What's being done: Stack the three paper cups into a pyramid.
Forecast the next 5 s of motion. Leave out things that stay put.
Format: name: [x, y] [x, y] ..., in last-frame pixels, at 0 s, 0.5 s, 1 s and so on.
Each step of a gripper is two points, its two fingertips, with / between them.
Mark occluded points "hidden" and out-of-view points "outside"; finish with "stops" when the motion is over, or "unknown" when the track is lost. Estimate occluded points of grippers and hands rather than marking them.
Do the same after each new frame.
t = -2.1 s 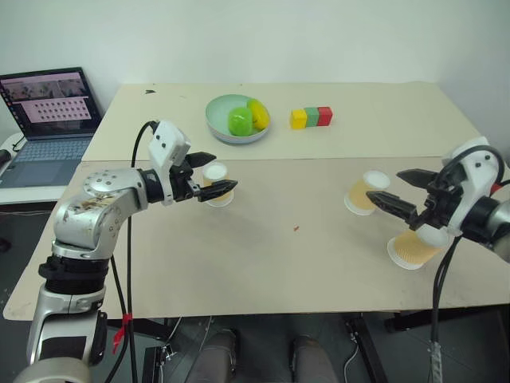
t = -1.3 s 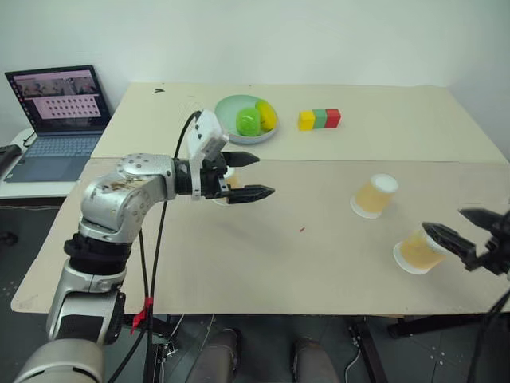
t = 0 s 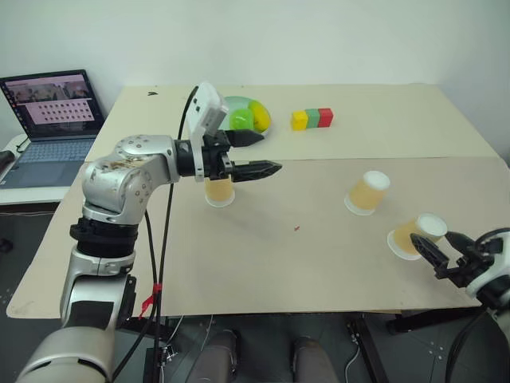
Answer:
yellow paper cup: [417, 236] [414, 235] [415, 195] [296, 203] [284, 203] [282, 203] [280, 203] [280, 203] [280, 203] [278, 203] [276, 202]
yellow paper cup: [367, 192] [367, 192] [364, 191] hidden [362, 189] hidden [358, 188] [356, 187] [346, 176] [341, 175] [340, 173]
yellow paper cup: [218, 184] [218, 184] [215, 185] [218, 184] [213, 184] [215, 184] [213, 184] [213, 184] [213, 184] [210, 185] [208, 185]
left gripper: [282, 166]/[265, 137] [280, 165]/[262, 136] [265, 181]/[250, 150] [263, 175]/[246, 145] [260, 173]/[243, 143] [264, 177]/[247, 147] [271, 180]/[254, 149] [271, 180]/[254, 149] [272, 179]/[254, 148] [273, 179]/[255, 148] [273, 185]/[256, 155]
right gripper: [410, 234]/[444, 233] [402, 223]/[437, 219] [398, 188]/[437, 171] [280, 198]/[307, 179] [271, 195]/[296, 177] [325, 204]/[350, 190] [378, 221]/[409, 214] [362, 191]/[393, 184] [343, 173]/[371, 164] [328, 172]/[356, 166] [333, 164]/[356, 158]

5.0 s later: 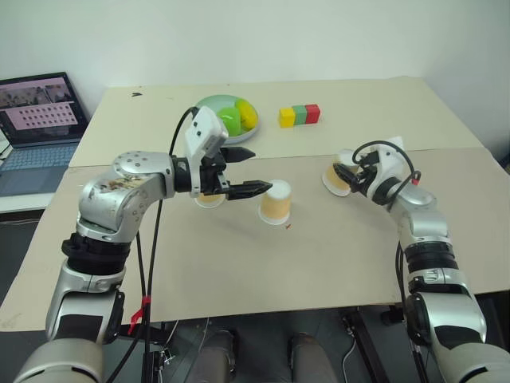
yellow paper cup: [340, 173] [350, 182] [330, 196] [312, 201] [305, 203] [306, 204] [307, 205] [309, 205] [311, 206] stops
yellow paper cup: [208, 185] [208, 185] [208, 185] [208, 185] [208, 185] [210, 185] [211, 184] [213, 184] [216, 183] [219, 183] [222, 183]
left gripper: [273, 185]/[256, 155] [274, 188]/[258, 157] [275, 188]/[259, 157] [276, 188]/[260, 157] [265, 180]/[247, 151] [239, 162]/[215, 139] [212, 143]/[183, 126] [190, 170]/[158, 156] [190, 185]/[159, 172] [215, 182]/[186, 167] [239, 178]/[214, 161]
right gripper: [333, 164]/[356, 158] [342, 174]/[369, 160] [320, 189]/[348, 174] [302, 195]/[328, 180] [295, 191]/[321, 177] [299, 178]/[322, 162] [302, 165]/[323, 147] [315, 188]/[330, 160] [331, 201]/[345, 169] [341, 200]/[358, 169] [350, 199]/[371, 168]

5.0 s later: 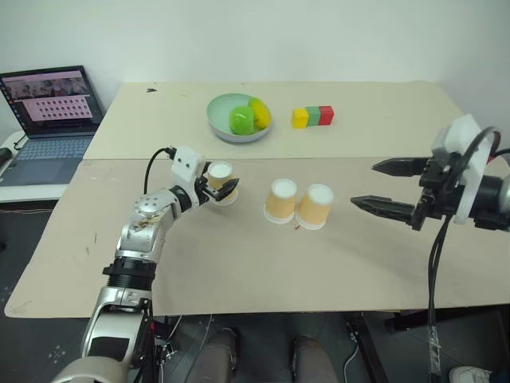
yellow paper cup: [222, 183] [224, 183] [224, 182] [235, 169] [283, 122] [316, 138] [316, 157] [312, 166] [310, 173] stops
left gripper: [239, 178]/[214, 161] [242, 177]/[216, 161] [239, 174]/[215, 159] [249, 158]/[229, 144] [303, 112]/[284, 87] [336, 129]/[322, 102] [336, 150]/[324, 125] [332, 160]/[321, 136] [333, 169]/[320, 140] [331, 165]/[319, 136] [355, 105]/[331, 77]
right gripper: [350, 199]/[371, 168] [351, 196]/[374, 165] [351, 194]/[375, 164] [351, 195]/[375, 165] [349, 202]/[376, 173] [355, 207]/[386, 180] [362, 205]/[396, 180] [357, 207]/[390, 184] [359, 207]/[391, 183] [357, 205]/[389, 182] [355, 203]/[385, 180]

